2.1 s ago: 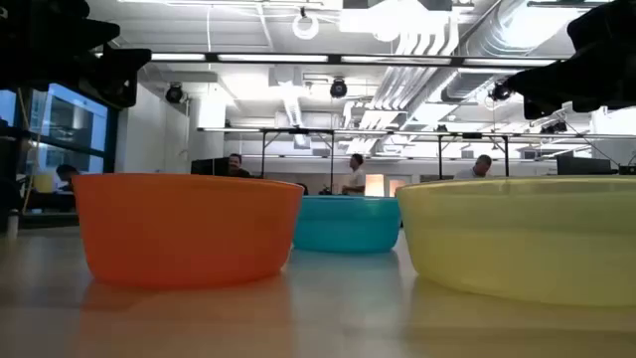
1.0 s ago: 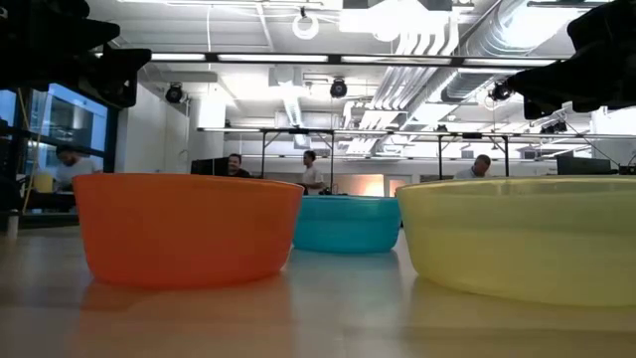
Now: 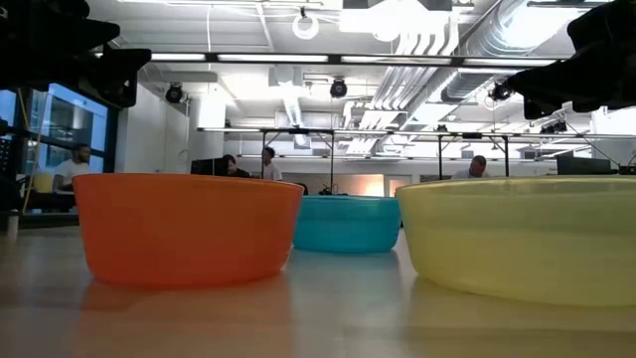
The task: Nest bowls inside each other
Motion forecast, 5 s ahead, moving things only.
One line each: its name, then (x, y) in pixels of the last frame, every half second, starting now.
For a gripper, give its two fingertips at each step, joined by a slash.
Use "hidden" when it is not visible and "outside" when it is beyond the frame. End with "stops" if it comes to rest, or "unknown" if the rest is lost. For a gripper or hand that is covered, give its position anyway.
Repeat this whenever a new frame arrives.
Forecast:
robot's left gripper: (149, 54)/(120, 33) (149, 54)/(120, 33) (158, 47)/(136, 24) outside outside outside (154, 9)/outside (157, 24)/outside (165, 57)/(151, 20) (171, 68)/(160, 33) (172, 79)/(164, 46)
robot's right gripper: (514, 80)/(508, 83) (514, 80)/(508, 83) (514, 80)/(508, 83) (523, 41)/(517, 51) (515, 46)/(511, 55) (512, 51)/(508, 61) (503, 61)/(500, 70) (502, 63)/(499, 72) (502, 66)/(499, 75) (472, 24)/(469, 34) (565, 67)/(563, 76)

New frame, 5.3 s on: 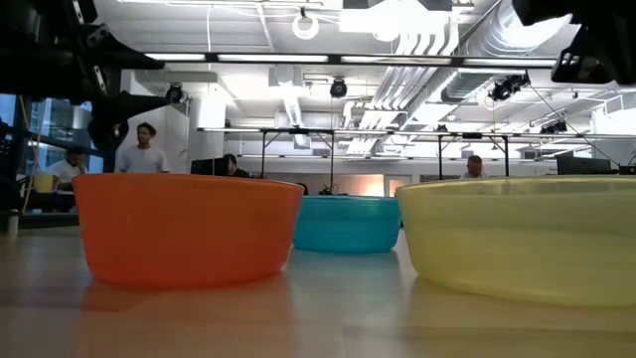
purple bowl: hidden hidden hidden hidden hidden hidden hidden hidden (586, 92) (465, 115) (367, 139)
yellow bowl: (537, 239) (537, 239) (537, 239) (537, 239) (537, 239) (537, 239) (537, 239) (515, 238) (510, 238) stops
robot's right gripper: outside/(634, 85) outside outside outside outside outside outside outside outside (482, 130)/(482, 130) (395, 149)/(395, 149)

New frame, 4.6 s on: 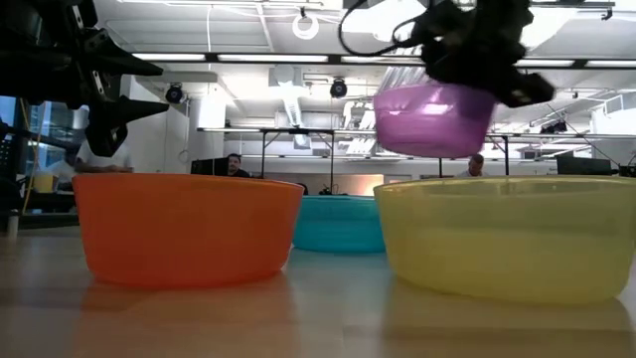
purple bowl: (434, 120) (350, 144) (342, 163) (344, 183) (343, 213) stops
robot's left gripper: (168, 107)/(163, 75) (168, 107)/(163, 75) (165, 106)/(157, 73) (165, 106)/(157, 73) (164, 108)/(157, 76) (173, 140)/(177, 112) (178, 159)/(191, 141) (196, 175)/(209, 161) (193, 184)/(204, 179) (190, 201)/(200, 196) (192, 202)/(201, 197)
robot's right gripper: (462, 134)/(462, 134) (384, 154)/(384, 154) (383, 166)/(383, 166) (376, 171)/(384, 175) (372, 187)/(382, 191) (354, 145)/(365, 152) (347, 75)/(356, 87) (370, 54)/(374, 67) (377, 39)/(380, 53) (376, 36)/(379, 51) (373, 35)/(377, 50)

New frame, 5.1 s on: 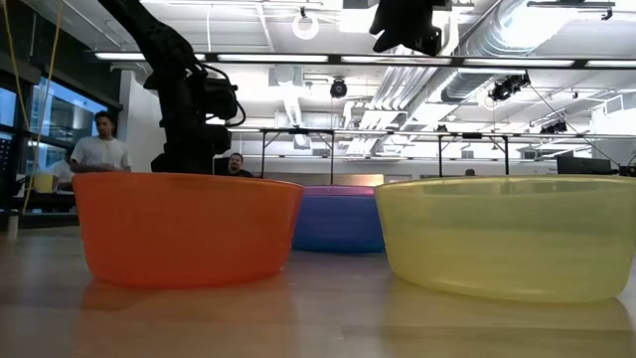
green bowl: hidden hidden hidden hidden hidden (259, 155) (304, 114) (337, 124) (339, 156) (340, 181) (341, 196)
robot's left gripper: (193, 201)/(201, 197) (195, 202)/(203, 198) (200, 210)/(209, 206) (202, 208)/(202, 208) (209, 196)/(209, 196) (247, 163)/(247, 163) (289, 126)/(289, 126) (331, 141)/(331, 141) (327, 163)/(327, 163) (319, 169)/(319, 169) (321, 171)/(331, 162)
robot's right gripper: (372, 34)/(376, 49) (368, 30)/(371, 46) (368, 30)/(371, 46) (367, 33)/(371, 48) (382, 47)/(386, 60) (390, 13)/(391, 24) (435, 54)/(437, 64) (451, 63)/(453, 74) (462, 51)/(462, 64) stops

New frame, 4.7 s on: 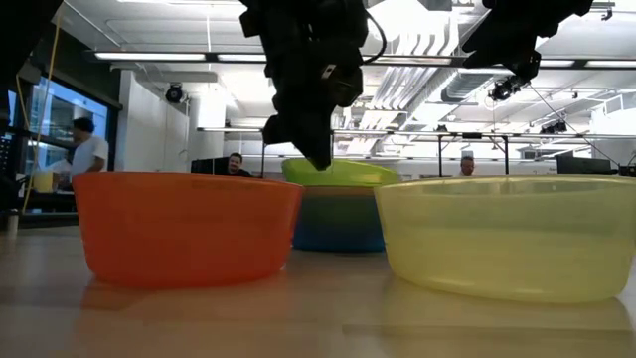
green bowl: (340, 191) (341, 199) (343, 207) stops
yellow bowl: (510, 238) (510, 238) (510, 238) (510, 238) (510, 238) (510, 238) (522, 234) (534, 230) (547, 227) (502, 144) (453, 120)
robot's left gripper: (322, 169)/(325, 166) (312, 172)/(323, 161) (280, 145)/(283, 132) (250, 124)/(253, 107) (239, 114)/(241, 97) (239, 113)/(241, 97) (239, 113)/(241, 97) (238, 113)/(240, 97) (238, 113)/(240, 97) (221, 123)/(221, 107) (207, 132)/(206, 120)
robot's right gripper: (462, 50)/(462, 64) (473, 41)/(473, 59) (541, 50)/(543, 76) (526, 107)/(539, 131) (529, 161)/(547, 178) (550, 188)/(570, 202) (555, 192)/(574, 205) (563, 212)/(580, 223) (571, 218)/(571, 218) (567, 177)/(567, 177) (459, 111)/(459, 111)

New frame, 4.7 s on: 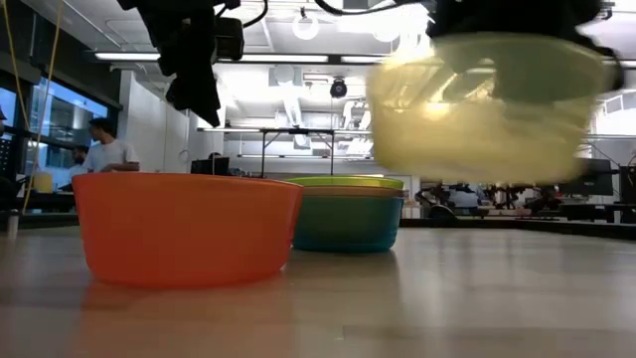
yellow bowl: (484, 110) (433, 126) (382, 142) (342, 158) (346, 180) (346, 192) stops
orange bowl: (187, 229) (187, 229) (187, 229) (187, 229) (187, 229) (187, 229) (187, 229) (187, 229) (187, 229) (187, 229) (187, 203)
robot's left gripper: (218, 125)/(217, 110) (187, 157)/(186, 147) (153, 185)/(150, 174) (160, 155)/(159, 141) (162, 147)/(161, 132) (162, 147)/(161, 132) (168, 142)/(168, 125) (161, 137)/(156, 107) (176, 171)/(176, 132) (199, 207)/(207, 179) (194, 210)/(195, 208)
robot's right gripper: (513, 139)/(513, 139) (426, 111)/(426, 111) (388, 128)/(388, 128) (384, 158)/(384, 158) (391, 173)/(391, 173) (390, 183)/(390, 183) (371, 169)/(392, 177) (362, 54)/(373, 69) outside/(394, 11) outside/(424, 1) outside

